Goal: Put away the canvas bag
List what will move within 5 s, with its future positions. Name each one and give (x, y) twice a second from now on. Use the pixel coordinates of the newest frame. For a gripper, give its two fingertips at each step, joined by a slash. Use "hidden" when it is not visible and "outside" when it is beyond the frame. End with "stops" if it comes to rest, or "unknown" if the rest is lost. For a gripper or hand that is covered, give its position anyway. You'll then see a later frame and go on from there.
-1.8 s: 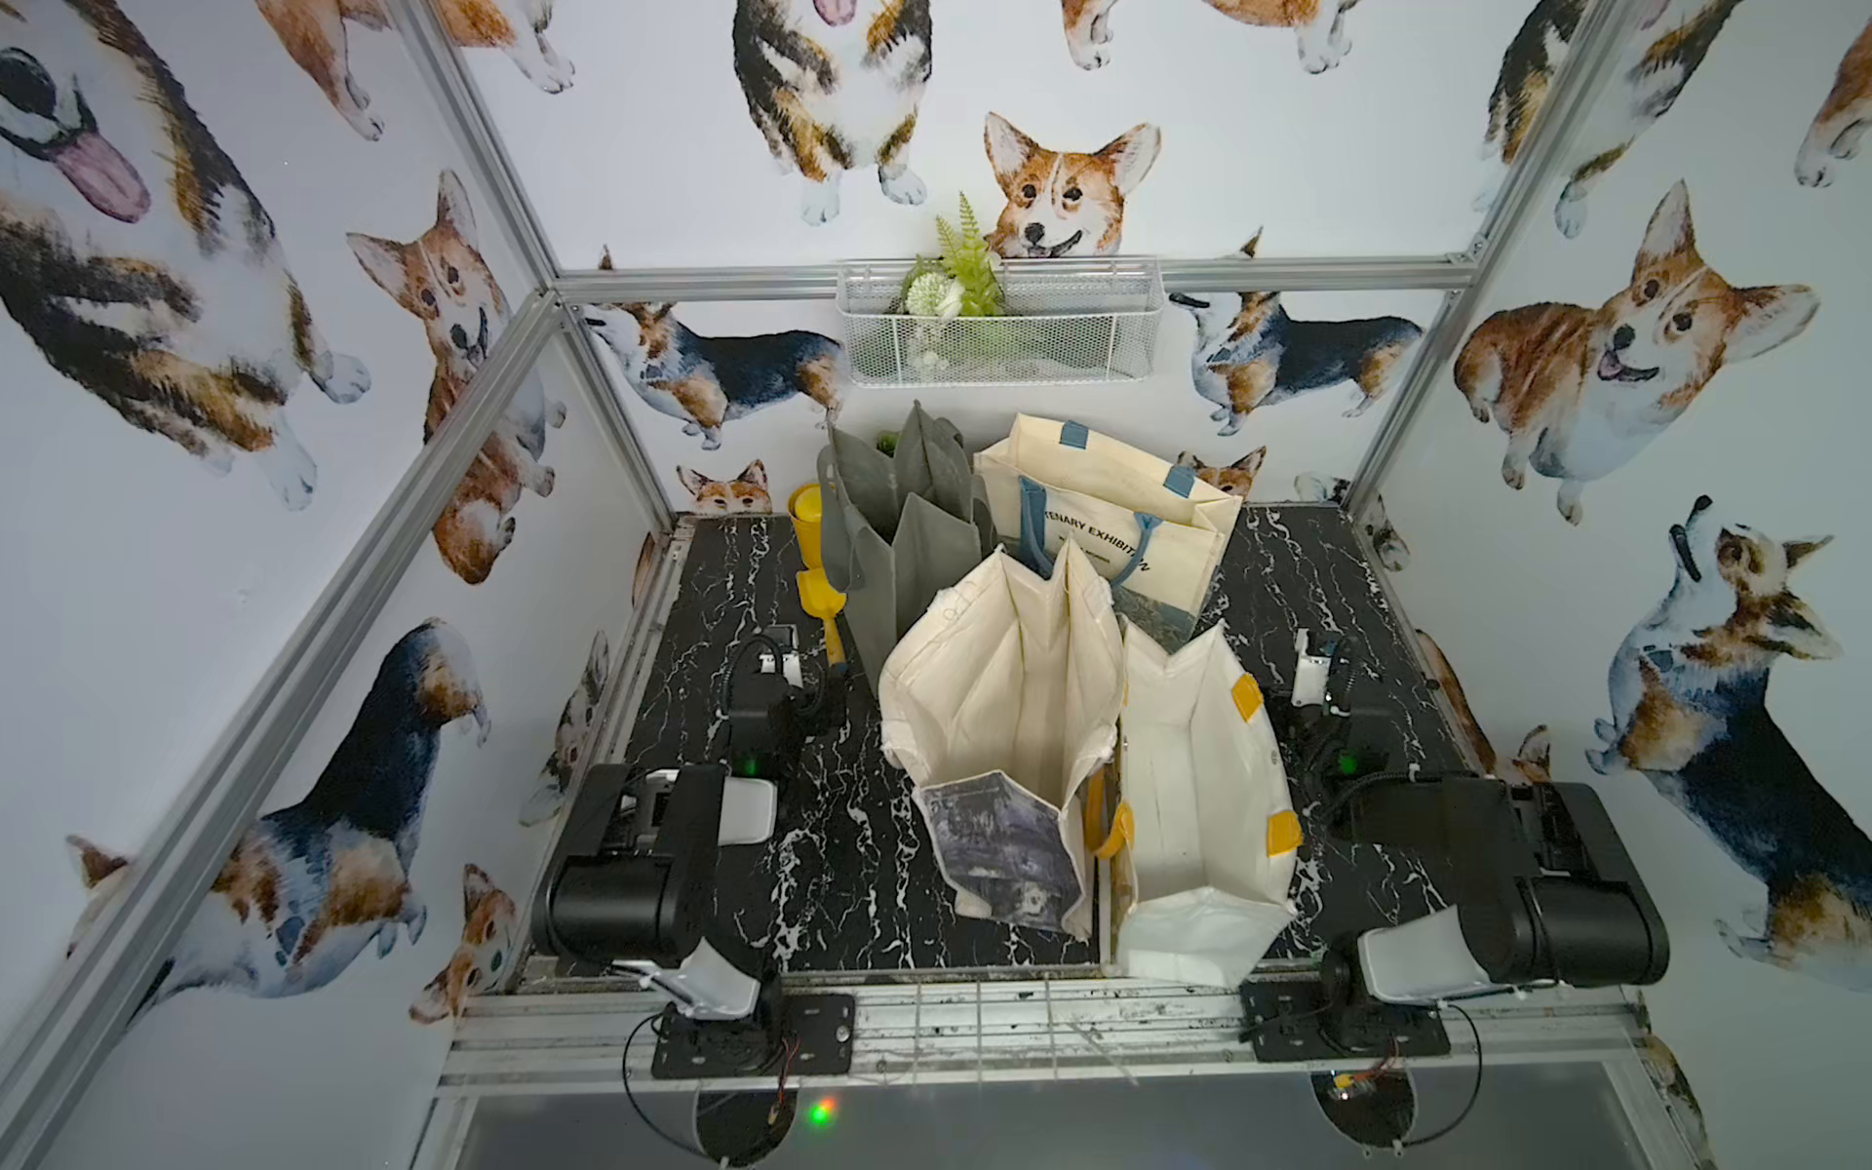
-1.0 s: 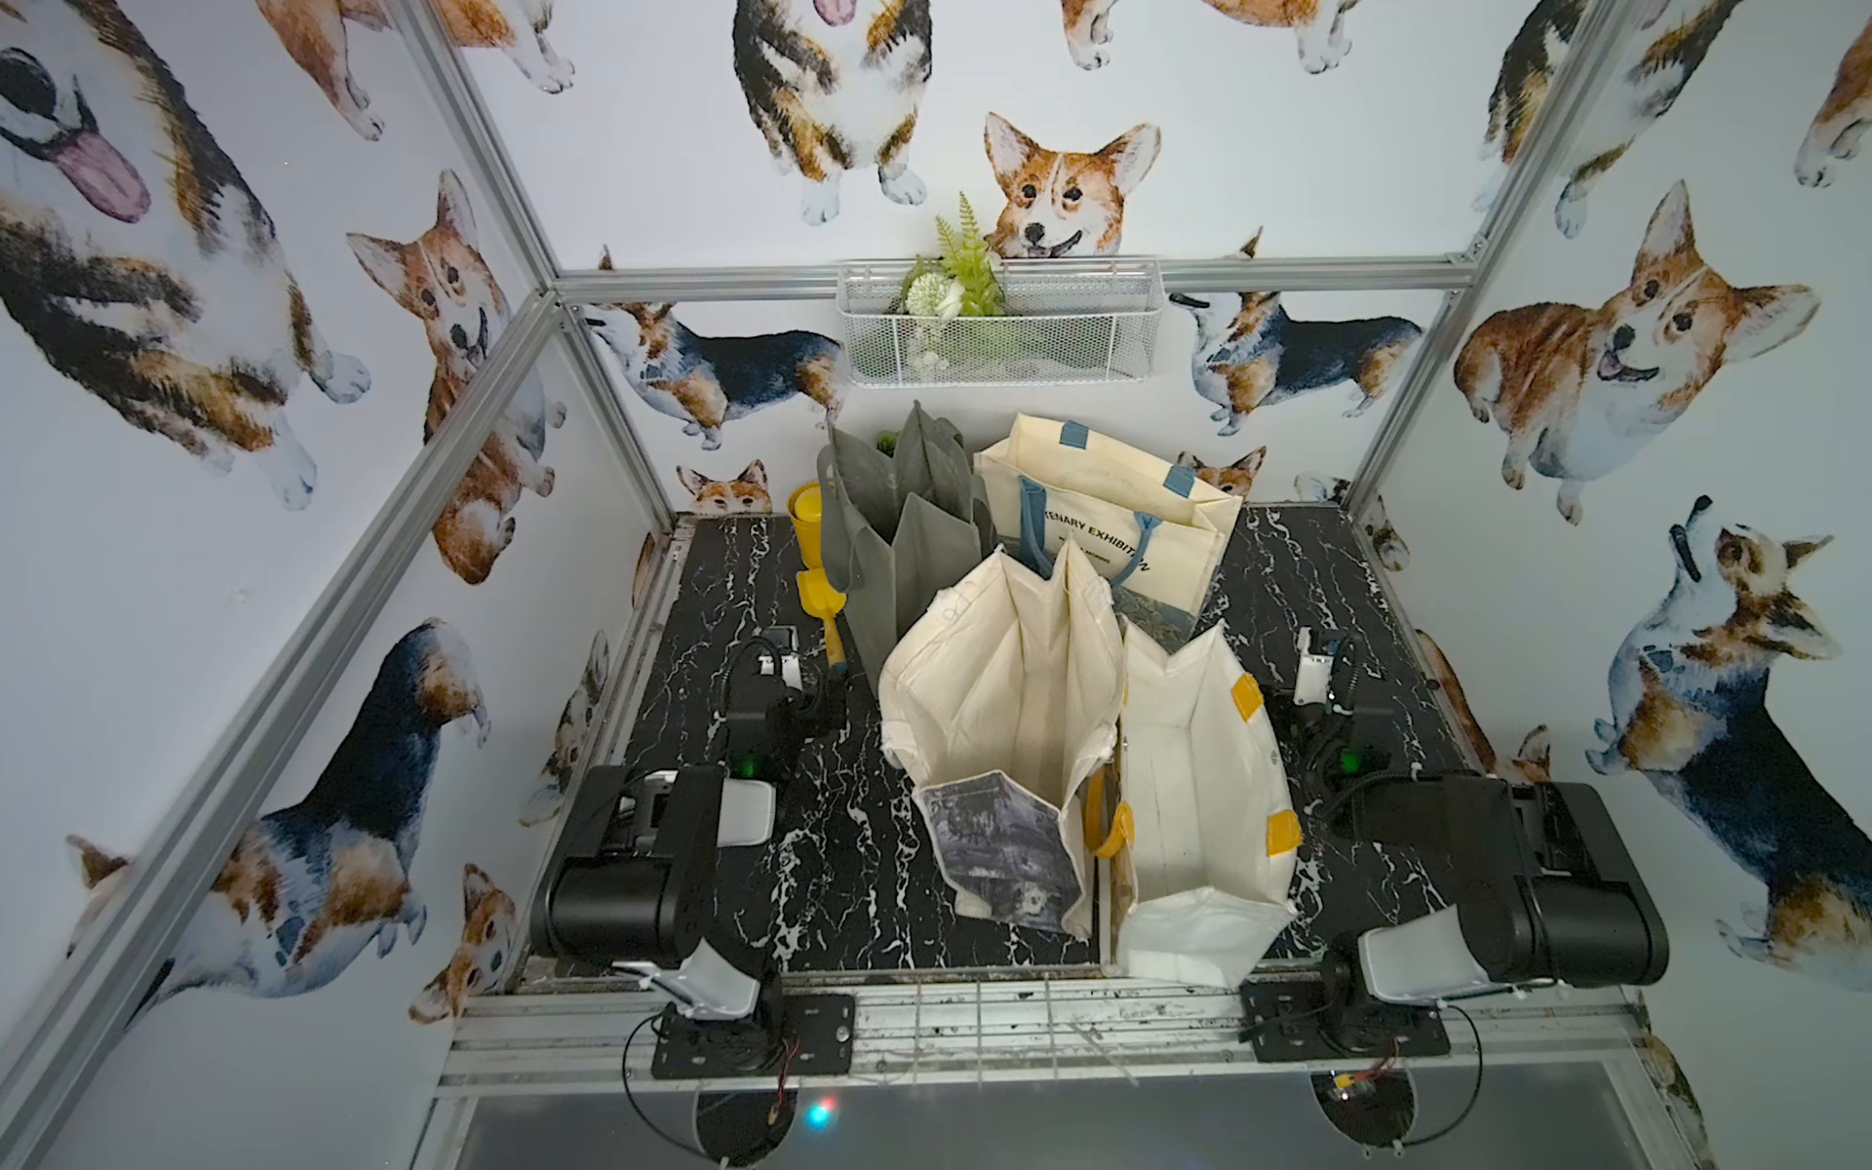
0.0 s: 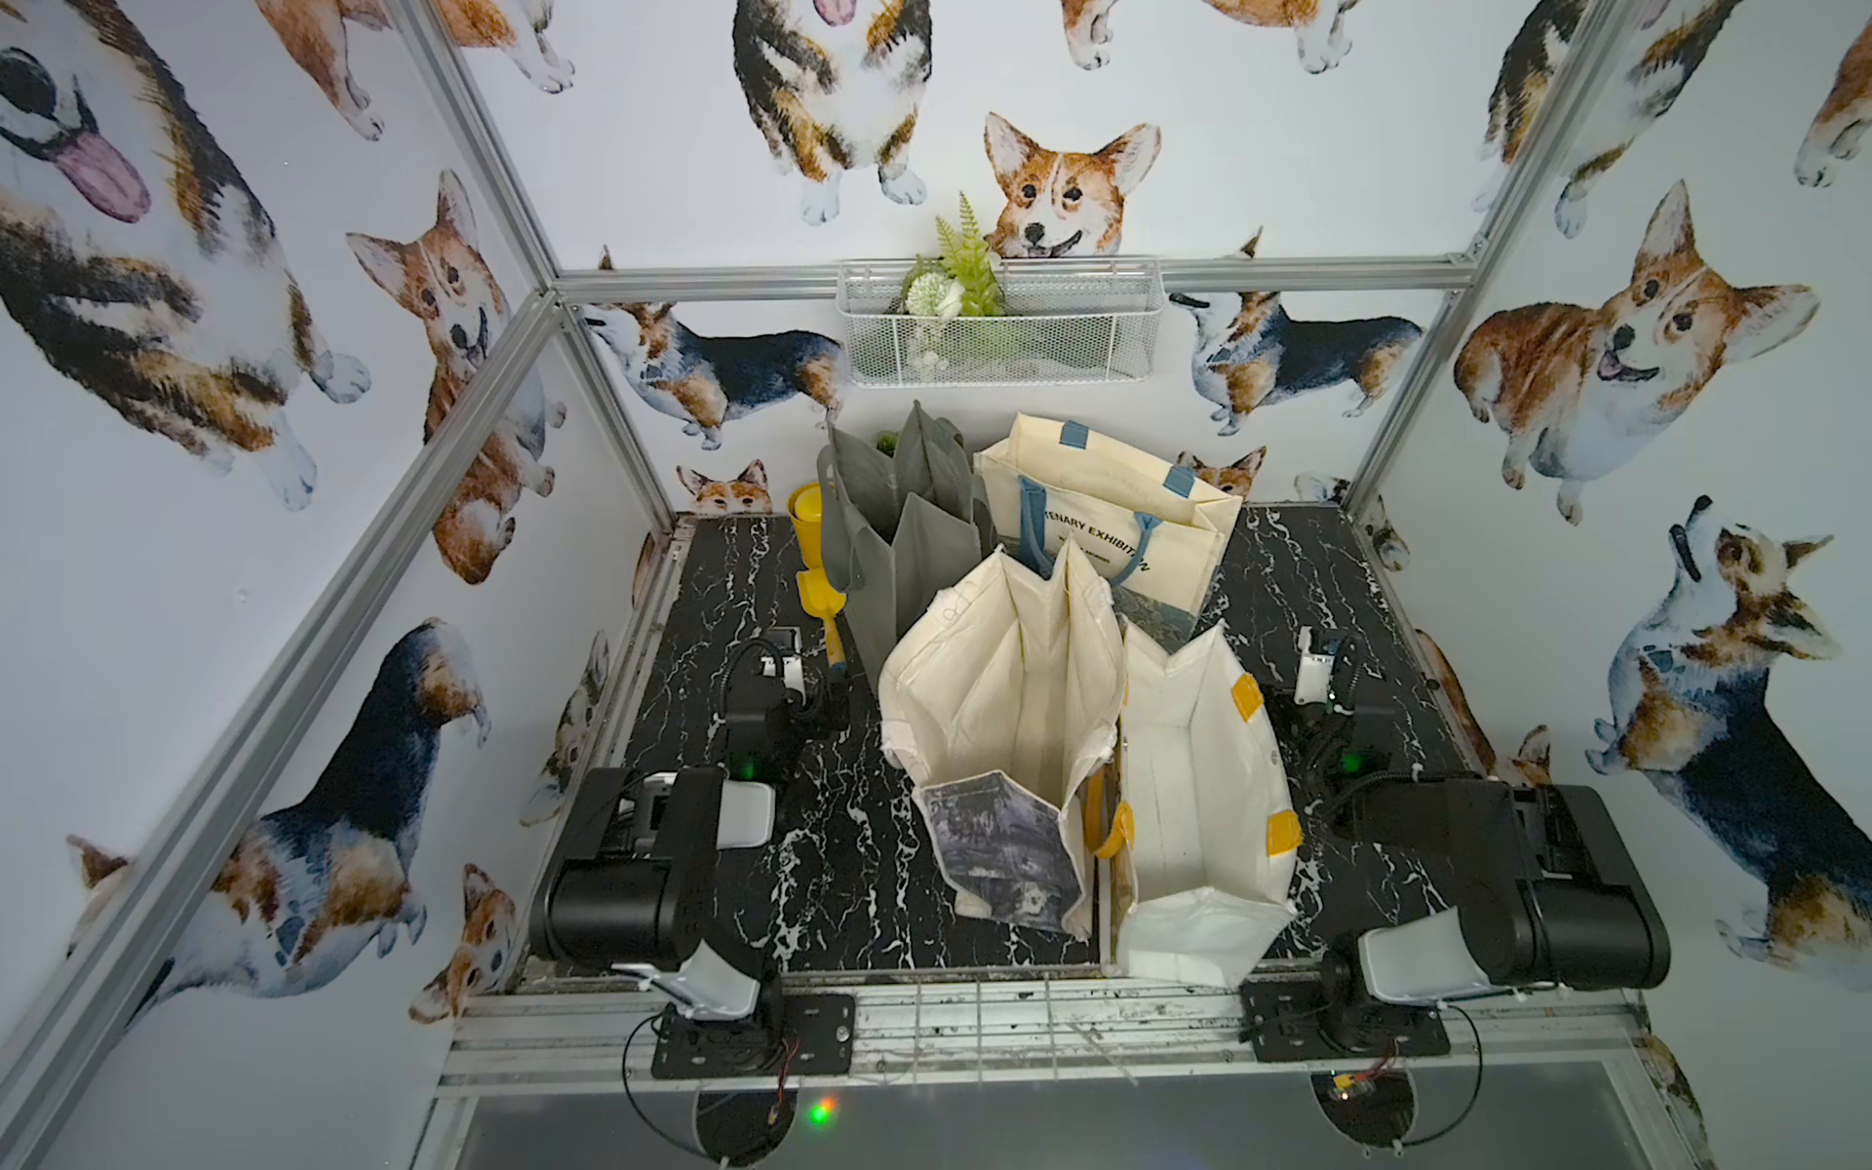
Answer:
cream canvas bag with Monet print: (1003, 737) (1003, 737) (1003, 737) (1003, 737) (1003, 737) (989, 737) (974, 737) (964, 743) (958, 752) stops
robot's left gripper: (763, 672)/(832, 676) (751, 659)/(823, 661) (723, 596)/(805, 600) (864, 627)/(921, 645) (898, 647)/(942, 658) (919, 651)/(921, 651) (904, 639)/(905, 639) (910, 639)/(911, 639) (898, 653)/(898, 653) (911, 658)/(915, 657) (949, 664)/(972, 660)
robot's right gripper: (1245, 675)/(1310, 680) (1258, 658)/(1331, 665) (1316, 507)/(1388, 514) (1115, 599)/(1159, 587) (1091, 647)/(1109, 645) (1047, 635)/(1049, 635) (1009, 608)/(1031, 606) (1082, 659)/(1109, 648) (1071, 701)/(1093, 682) (1013, 672)/(1033, 655) (960, 676)/(979, 660)

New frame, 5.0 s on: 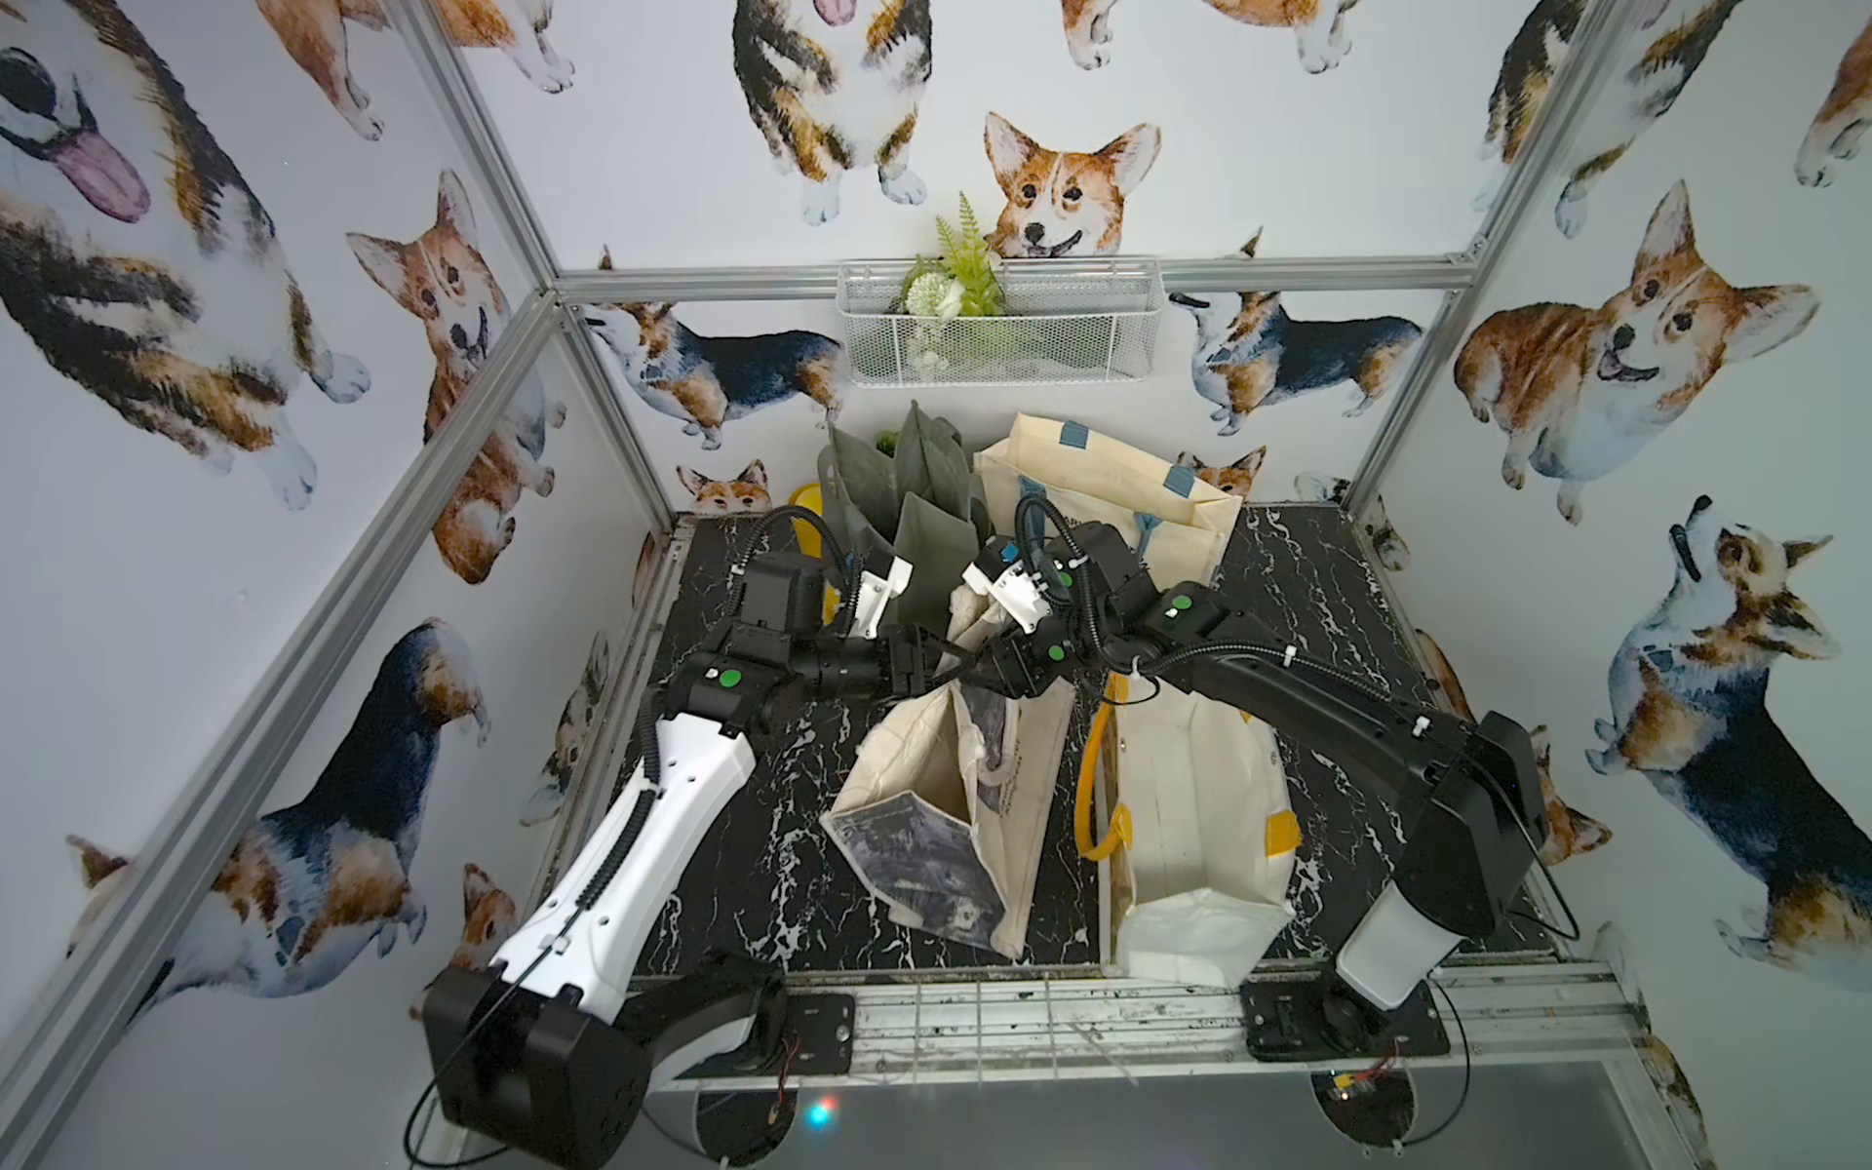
cream canvas bag with Monet print: (956, 766) (959, 764) (961, 762) (956, 750) (941, 741) (927, 758) (918, 772) (926, 775) (934, 762) (939, 752) (942, 740)
robot's left gripper: (949, 664)/(972, 660) (944, 659)/(965, 657) (956, 657)/(964, 656) (962, 653)/(964, 654) (950, 662)/(952, 664) (930, 684)/(930, 686) (918, 699)/(919, 701) (923, 706)/(923, 708) (923, 699)/(924, 701) (933, 635)/(956, 676) (947, 598)/(977, 647)
robot's right gripper: (960, 676)/(979, 660) (965, 682)/(985, 665) (966, 683)/(986, 666) (1044, 635)/(1067, 613) (1072, 626)/(1087, 565) (1031, 622)/(1029, 555) (1011, 617)/(1001, 569) (1022, 624)/(1016, 598) (1024, 612)/(1024, 609) stops

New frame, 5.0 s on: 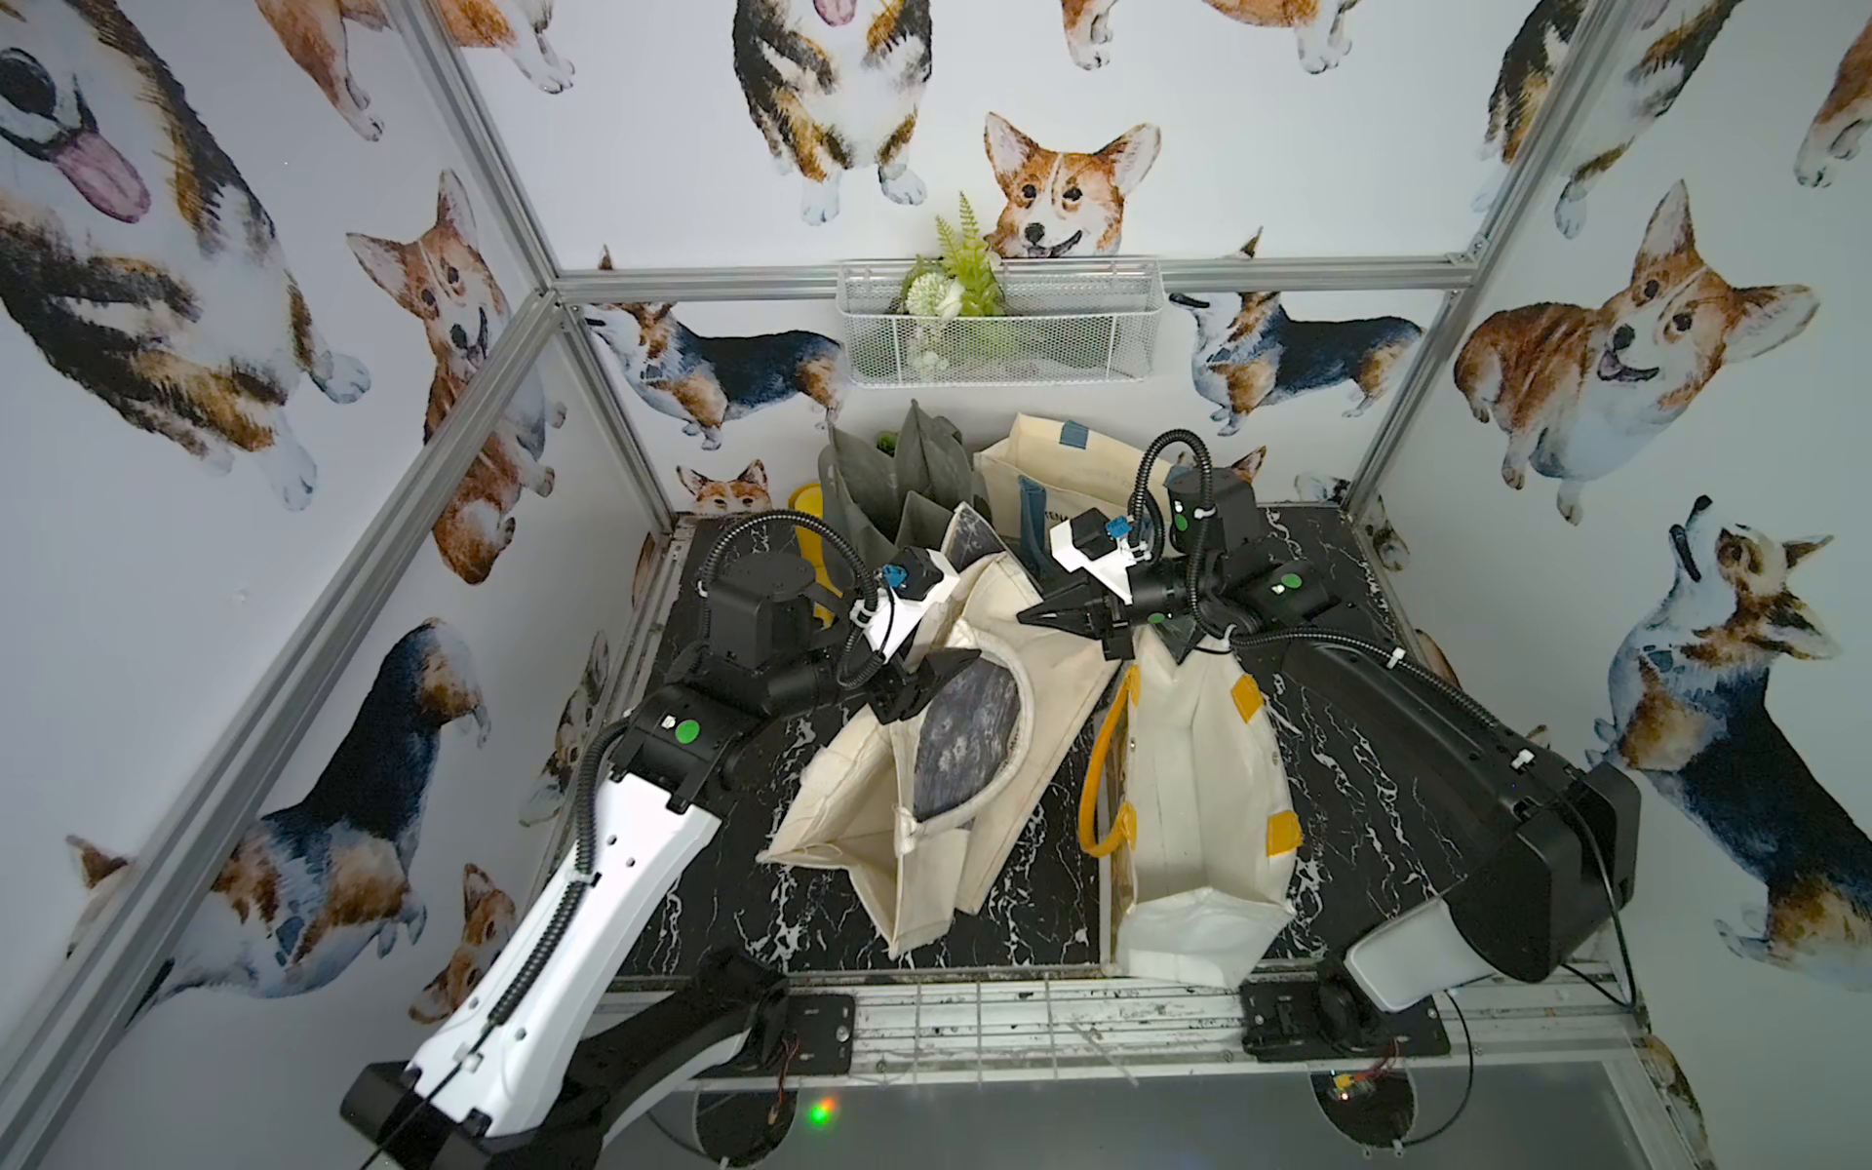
cream canvas bag with Monet print: (942, 740) (930, 753) (922, 758) (919, 758) (918, 758) (923, 760) (913, 762) (900, 764) (886, 766) (882, 764) (878, 737)
robot's left gripper: (947, 598)/(977, 647) (922, 613)/(966, 674) (897, 599)/(950, 665) (872, 539)/(927, 584) (939, 553)/(972, 594) (962, 582)/(993, 625) (974, 610)/(975, 611) (954, 630)/(956, 636) (948, 652)/(949, 659) (942, 656)/(943, 663) (886, 604)/(888, 610)
robot's right gripper: (1018, 617)/(1018, 613) (1023, 631)/(1023, 628) (1026, 634)/(1026, 630) (1029, 637)/(1029, 634) (1022, 630)/(1021, 626) (1012, 617)/(1012, 613) (1019, 639)/(1018, 608) (1063, 621)/(1057, 548) (1032, 672)/(1006, 595) (1026, 688)/(1012, 625) (1020, 658)/(1018, 646)

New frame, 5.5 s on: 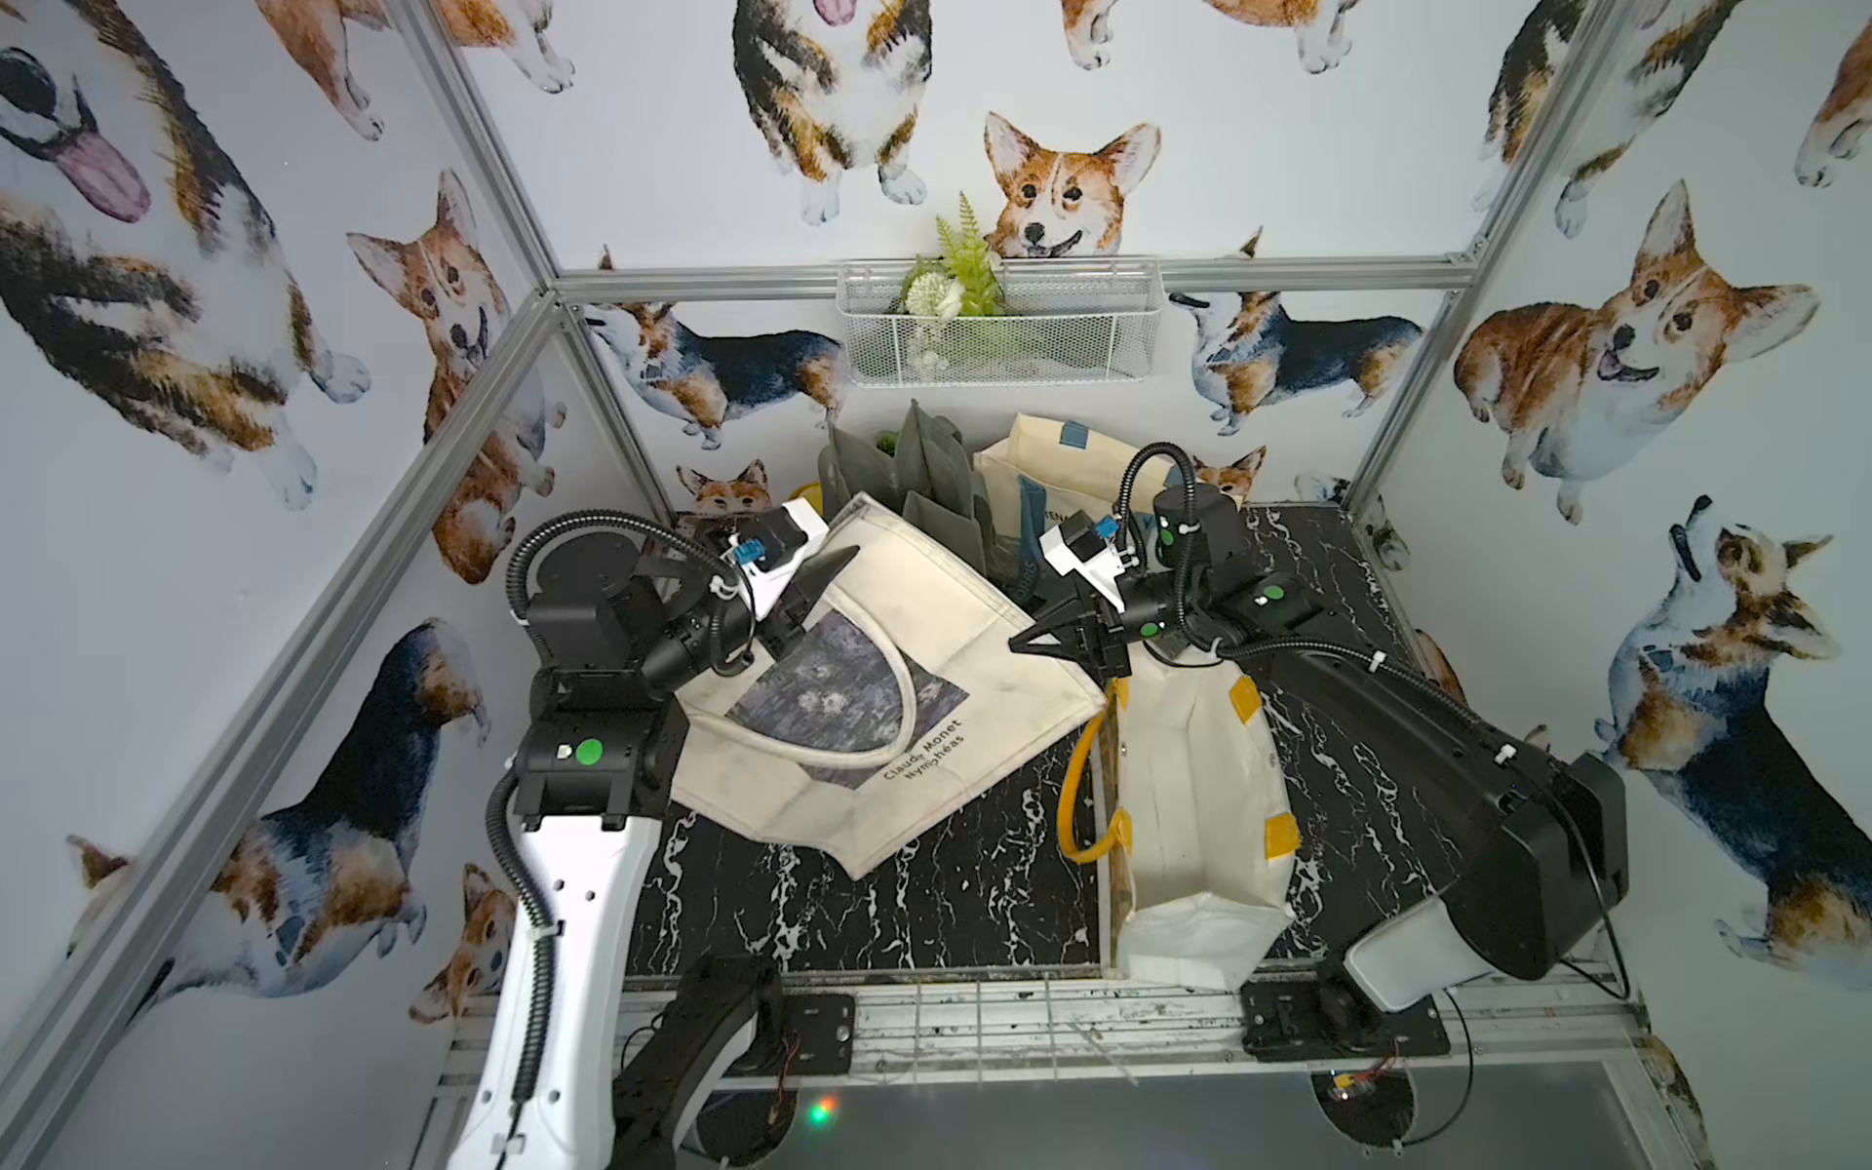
cream canvas bag with Monet print: (875, 687) (907, 646) (916, 711) (968, 722) (980, 713) (976, 711) (974, 713) (962, 715) (949, 725) (941, 764) (939, 782)
robot's left gripper: (826, 513)/(850, 543) (726, 442)/(814, 482) (753, 503)/(830, 527) (866, 589)/(927, 640) (993, 676)/(1045, 747) (1030, 732)/(1081, 801) (1014, 719)/(1082, 761) (988, 710)/(1025, 724) (948, 685)/(951, 687) (909, 689)/(912, 691) (936, 698)/(939, 700)
robot's right gripper: (1012, 642)/(1011, 637) (1035, 629)/(1036, 627) (1049, 645)/(1050, 646) (1058, 626)/(1060, 630) (1072, 630)/(1074, 634) (1063, 632)/(1065, 636) (1060, 640)/(1061, 644) (1062, 636)/(1064, 641) (1072, 592)/(1078, 620) (1054, 546)/(1066, 567) (1070, 676)/(1075, 624)

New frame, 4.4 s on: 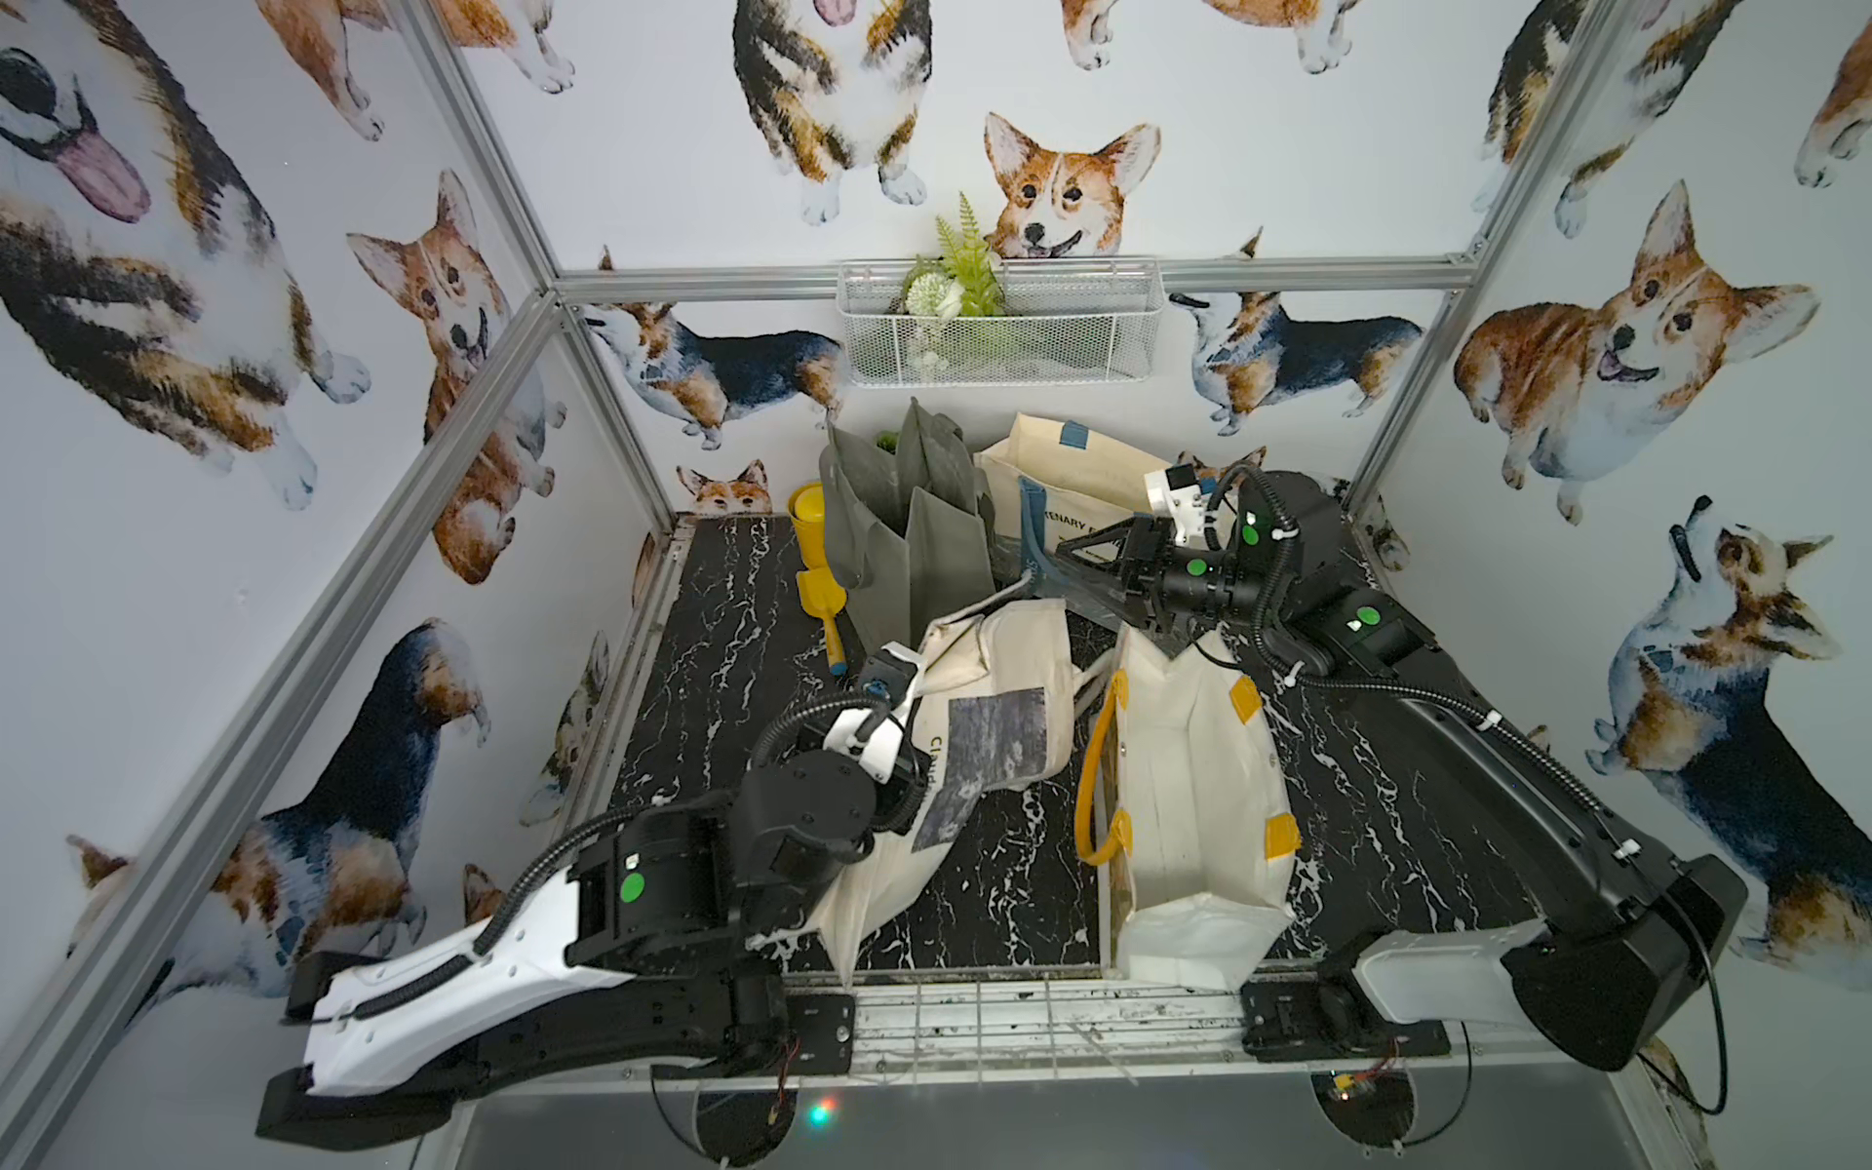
cream canvas bag with Monet print: (942, 760) (939, 779) (937, 797) (945, 794) (956, 785) (963, 789) (972, 789) (981, 782) (982, 775) (952, 763) (877, 728)
robot's left gripper: (921, 693)/(925, 695) (924, 692)/(927, 695) (983, 725)/(985, 729) (1023, 733)/(1026, 737) (952, 702)/(996, 775) (938, 687)/(972, 738) (984, 732)/(986, 735) (993, 725)/(995, 729) (967, 735)/(968, 737) (906, 742)/(909, 744) (815, 718)/(818, 717)
robot's right gripper: (1059, 549)/(1070, 573) (1057, 646)/(1065, 617) (1068, 705)/(1063, 639) (1057, 706)/(1052, 684) (1051, 674)/(1050, 669) (1062, 685)/(1060, 679) (1064, 699)/(1054, 652) (1039, 653)/(1038, 650) (1027, 618)/(1025, 613) (995, 579)/(987, 538) (999, 603)/(1008, 554)

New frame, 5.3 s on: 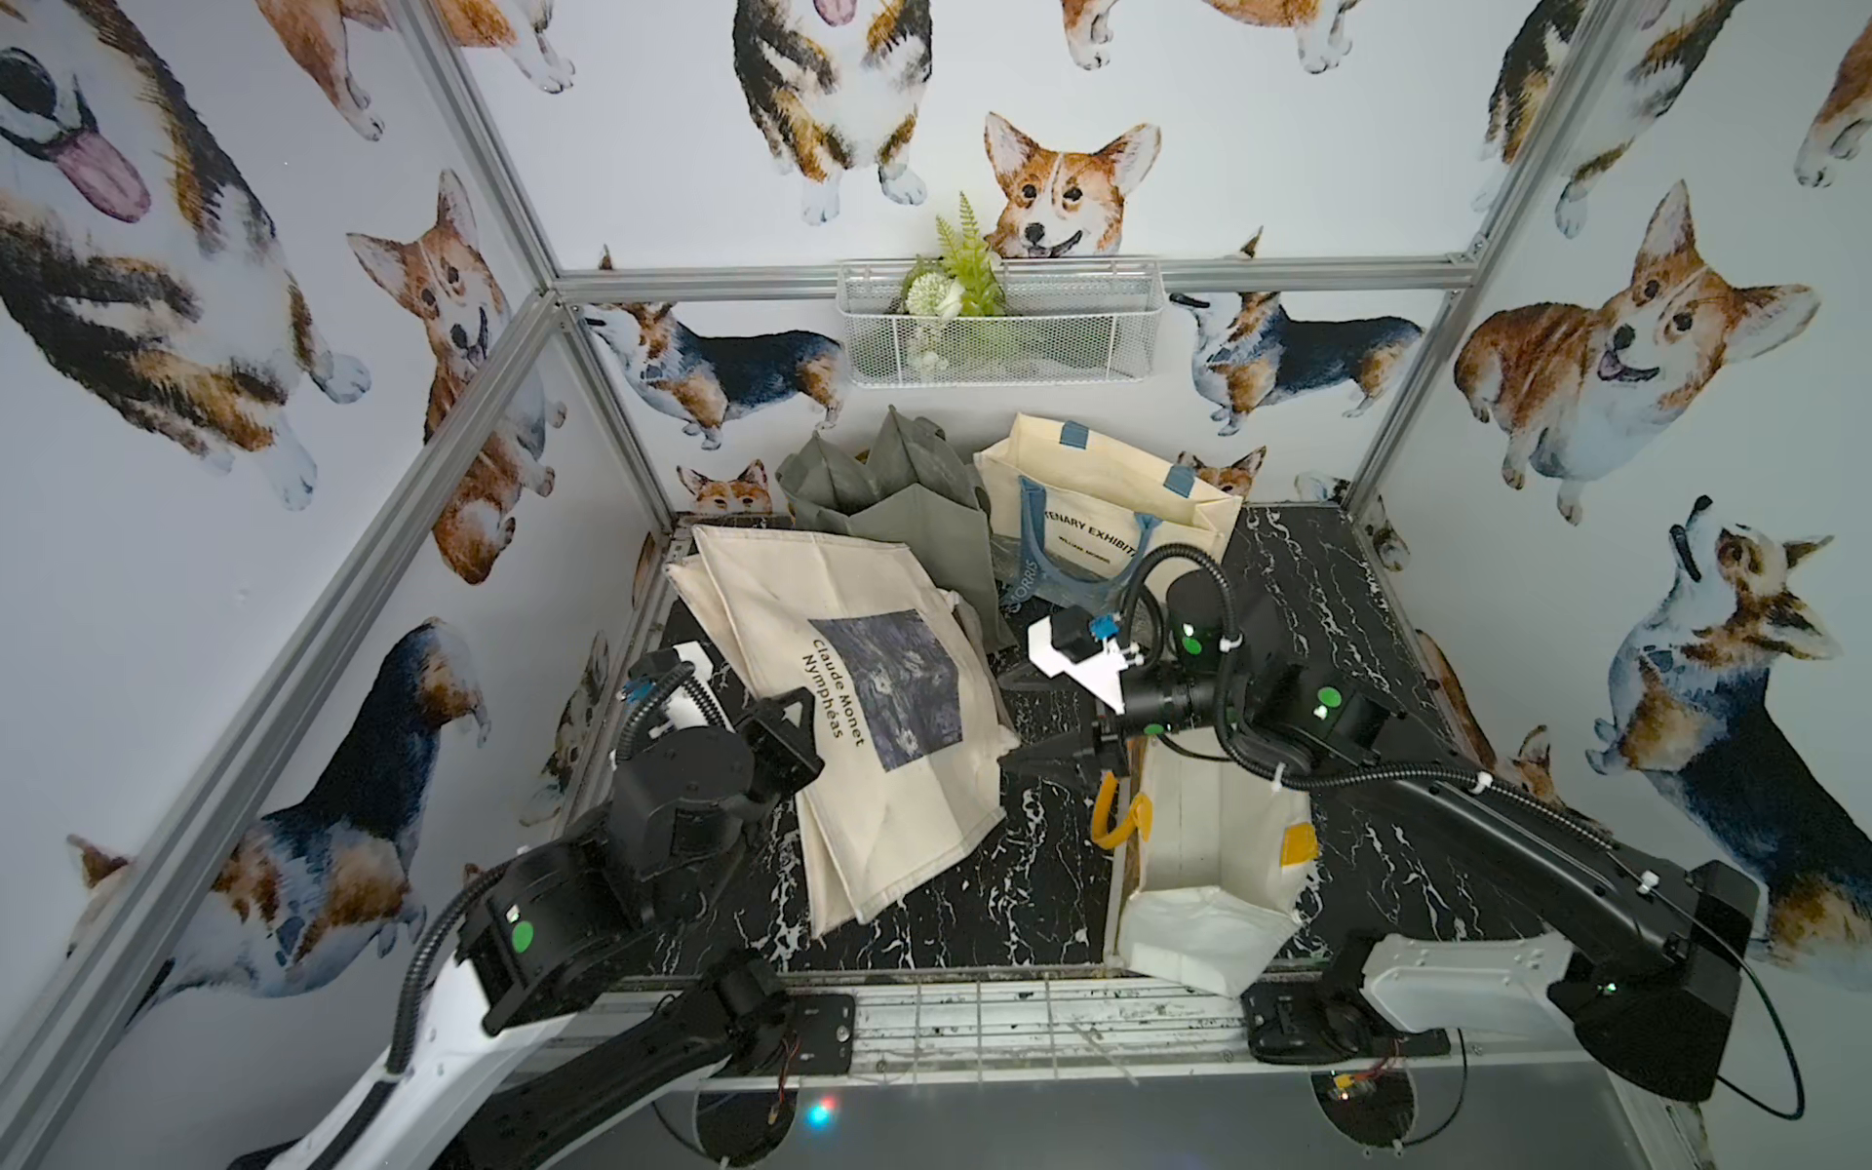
cream canvas bag with Monet print: (863, 705) (878, 667) (895, 624) (923, 600) (935, 579) (923, 544) (929, 546) (935, 561) (968, 620) (964, 691) (954, 720)
robot's left gripper: (816, 686)/(818, 684) (837, 635)/(838, 633) (884, 584)/(886, 582) (888, 543)/(889, 541) (900, 501)/(902, 499) (907, 455)/(908, 453) (897, 448)/(898, 446) (865, 466)/(901, 448) (832, 559)/(907, 607) (892, 615)/(941, 696) (954, 654)/(972, 698)
robot's right gripper: (999, 763)/(1000, 687) (981, 849)/(987, 761) (942, 753)/(987, 682) (981, 680)/(1049, 630) (993, 726)/(1060, 633) (943, 714)/(1009, 618) (981, 647)/(1016, 607) (1091, 571)/(1097, 564) (1121, 586)/(1125, 579) (1064, 633)/(1066, 626) (1039, 664)/(1039, 657)

